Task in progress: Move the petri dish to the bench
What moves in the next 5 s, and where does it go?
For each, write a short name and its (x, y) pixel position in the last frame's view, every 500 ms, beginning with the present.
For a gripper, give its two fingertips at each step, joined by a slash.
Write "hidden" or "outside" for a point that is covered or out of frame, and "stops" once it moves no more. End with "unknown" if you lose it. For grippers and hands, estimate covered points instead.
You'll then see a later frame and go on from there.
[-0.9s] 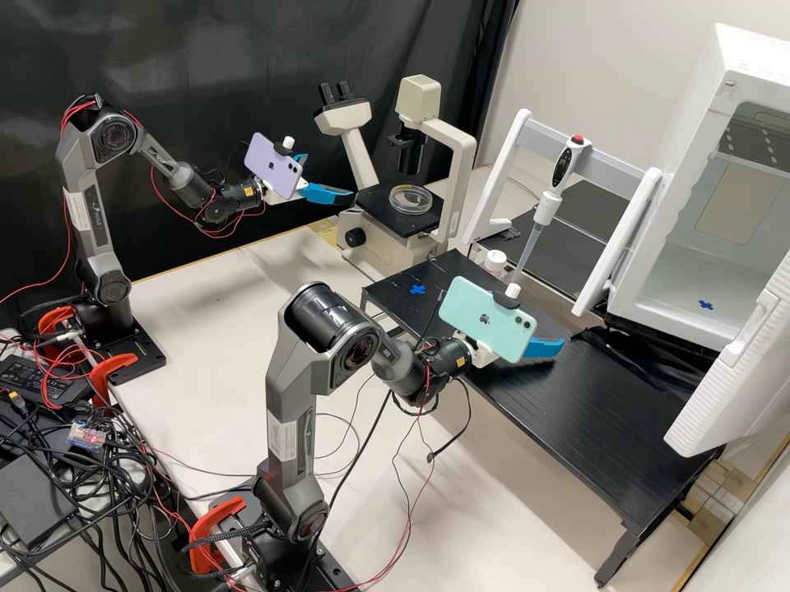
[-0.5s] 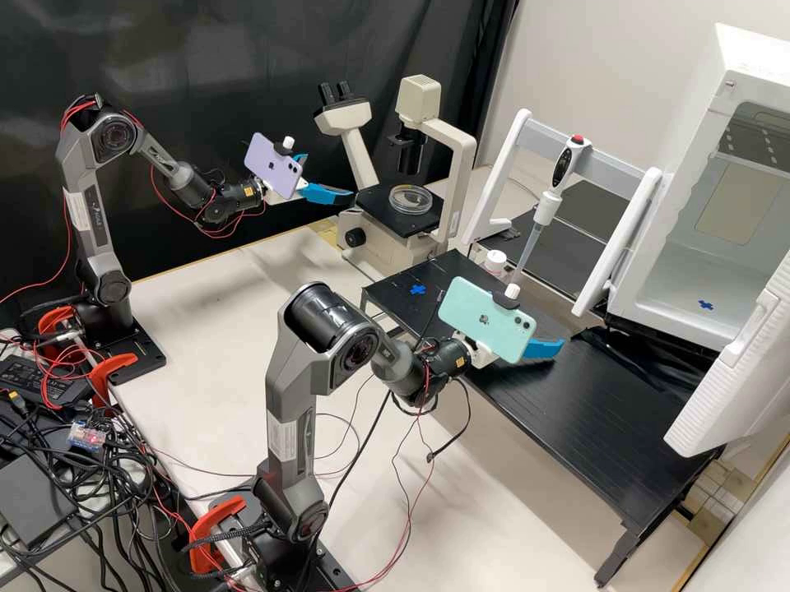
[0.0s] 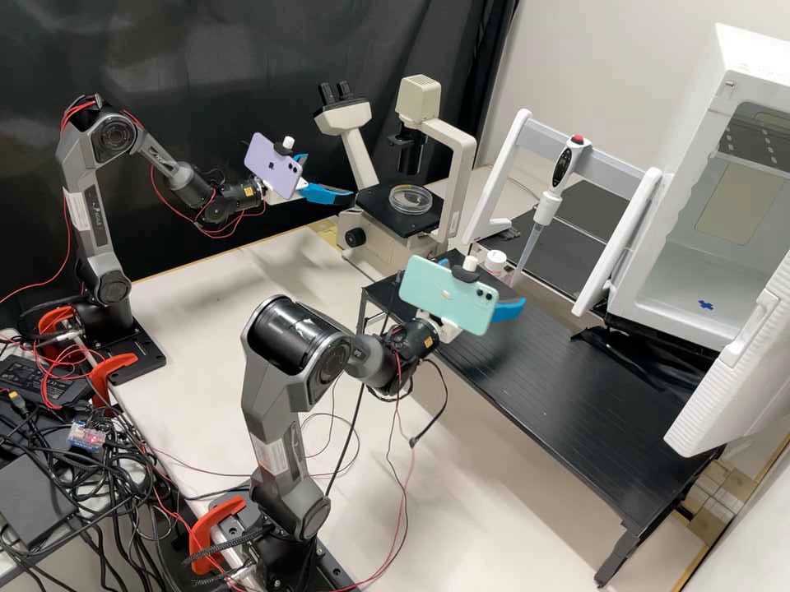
robot's right gripper: (524, 305)/(452, 265) (469, 239)/(392, 220) (432, 182)/(355, 178) (425, 178)/(354, 173) (453, 192)/(386, 175) (438, 200)/(372, 185) (423, 208)/(391, 199) (424, 214)/(393, 204) (426, 216)/(395, 207) (426, 219)/(394, 210) (419, 225)/(386, 217)

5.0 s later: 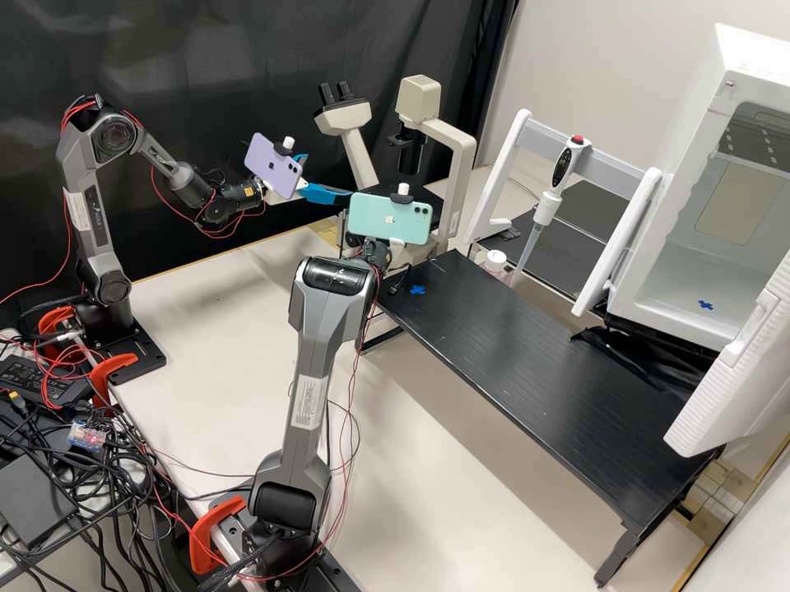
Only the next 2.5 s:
robot's right gripper: (419, 225)/(386, 217) (452, 254)/(417, 242) (446, 287)/(410, 273) (456, 303)/(383, 276) (454, 293)/(375, 268) (476, 282)/(392, 244)

